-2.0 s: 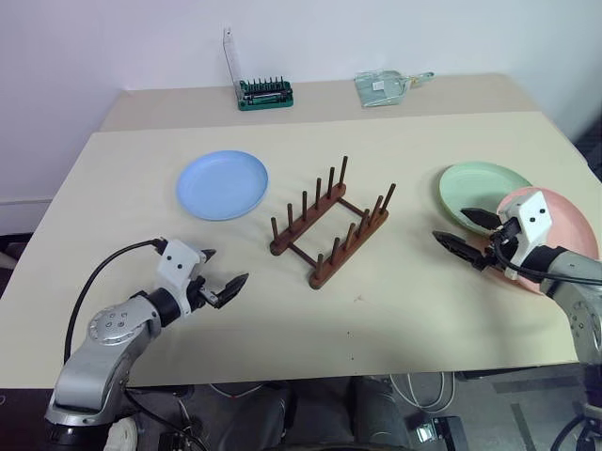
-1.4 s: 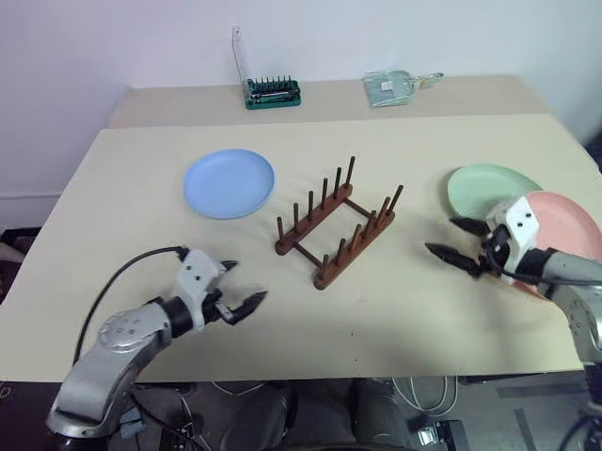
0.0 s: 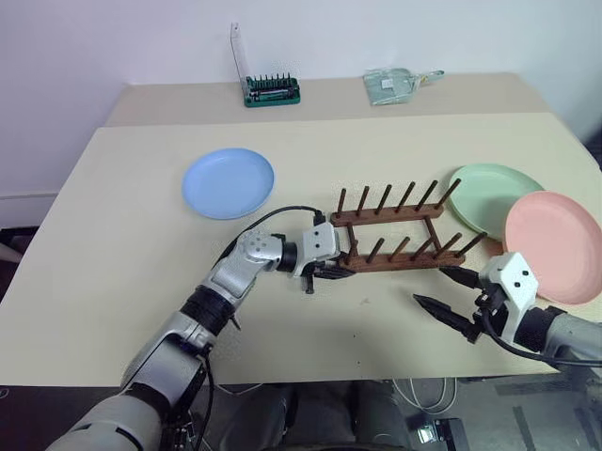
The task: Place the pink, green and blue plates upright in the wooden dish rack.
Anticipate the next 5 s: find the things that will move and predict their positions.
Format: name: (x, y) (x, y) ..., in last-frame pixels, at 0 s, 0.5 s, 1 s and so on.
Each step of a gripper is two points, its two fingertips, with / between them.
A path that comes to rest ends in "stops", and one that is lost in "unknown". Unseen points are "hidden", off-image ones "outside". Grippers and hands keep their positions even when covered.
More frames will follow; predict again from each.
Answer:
wooden dish rack: (399, 231) (400, 231) (399, 225) (393, 209) (393, 205) (391, 205) (388, 204) (385, 204) (385, 204) (383, 203) (378, 202)
pink plate: (556, 247) (557, 248) (556, 248) (555, 246) (563, 235) (572, 213) (580, 192) (486, 140) (458, 127) (452, 140) (442, 155)
green plate: (499, 202) (500, 203) (500, 203) (498, 202) (499, 202) (496, 201) (493, 200) (491, 198) (492, 198) (490, 197) (484, 194)
blue plate: (229, 183) (230, 183) (230, 183) (230, 183) (229, 183) (227, 184) (225, 184) (220, 185) (220, 185) (219, 186) (212, 188)
left gripper: (349, 255)/(357, 272) (335, 276)/(338, 285) (343, 277)/(345, 285) (343, 250)/(348, 255) (347, 250)/(351, 256) (353, 258)/(356, 265) (359, 266)/(361, 274) (353, 259)/(356, 267) (348, 259)/(351, 266) stops
right gripper: (413, 294)/(438, 268) (436, 290)/(444, 280) (439, 275)/(441, 271) (428, 250)/(432, 246) (454, 250)/(466, 238) (499, 243)/(507, 235) (544, 237)/(547, 231) (487, 159)/(494, 155) (471, 134)/(478, 132) (475, 153)/(489, 144) (483, 199)/(511, 174)

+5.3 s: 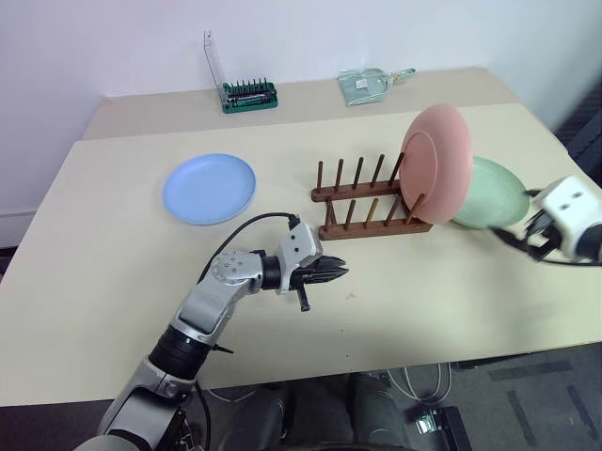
pink plate: (436, 164) (439, 165) (439, 165) (439, 166) (439, 165) (440, 165) (444, 167) stops
green plate: (480, 193) (494, 182) (562, 69) (473, 63) (391, 133) (394, 161) (399, 169) stops
blue plate: (209, 189) (211, 188) (211, 188) (212, 187) (211, 188) (211, 187) (214, 185) (223, 181) (227, 179) (231, 182) (271, 124)
left gripper: (346, 262)/(349, 271) (345, 260)/(348, 268) (330, 247)/(334, 255) (310, 237)/(314, 244) (303, 235)/(307, 242) (237, 223)/(250, 223) (125, 201)/(152, 191) (140, 197)/(166, 188) (167, 187)/(194, 178) (185, 189)/(191, 187) (213, 125)/(219, 122)
right gripper: (488, 226)/(524, 192) (473, 223)/(482, 210) (533, 101)/(537, 96) (462, 80)/(468, 77) (395, 124)/(402, 122) (392, 135)/(406, 119) (387, 132)/(412, 93) (363, 165)/(385, 127) (350, 190)/(369, 151) (342, 201)/(358, 162) (319, 182)/(324, 145)

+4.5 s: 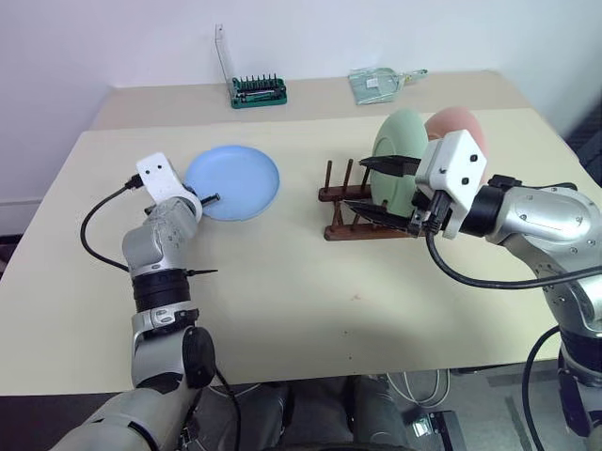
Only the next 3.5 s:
wooden dish rack: (381, 203) (379, 202) (375, 202) stops
pink plate: (449, 167) (445, 166) (440, 164) (434, 163) (430, 163) (429, 163) (432, 163) (435, 164)
green plate: (401, 169) (398, 169) (393, 168) (388, 167) (384, 166) (384, 166) (386, 167) (389, 167)
blue plate: (231, 182) (271, 124) (295, 90) (302, 57) (330, 32) (325, 109) (331, 142) (340, 165)
left gripper: (185, 189)/(191, 187) (213, 125)/(219, 122) (209, 77)/(225, 63) (174, 95)/(206, 75) (202, 162)/(235, 165) (227, 165)/(254, 170) (234, 167)/(260, 173) (236, 170)/(262, 175)
right gripper: (342, 201)/(358, 162) (319, 182)/(324, 145) (306, 167)/(303, 143) (301, 116)/(302, 107) (317, 31)/(326, 27) (318, 110)/(326, 108) (341, 135)/(356, 120) (370, 146)/(394, 116)

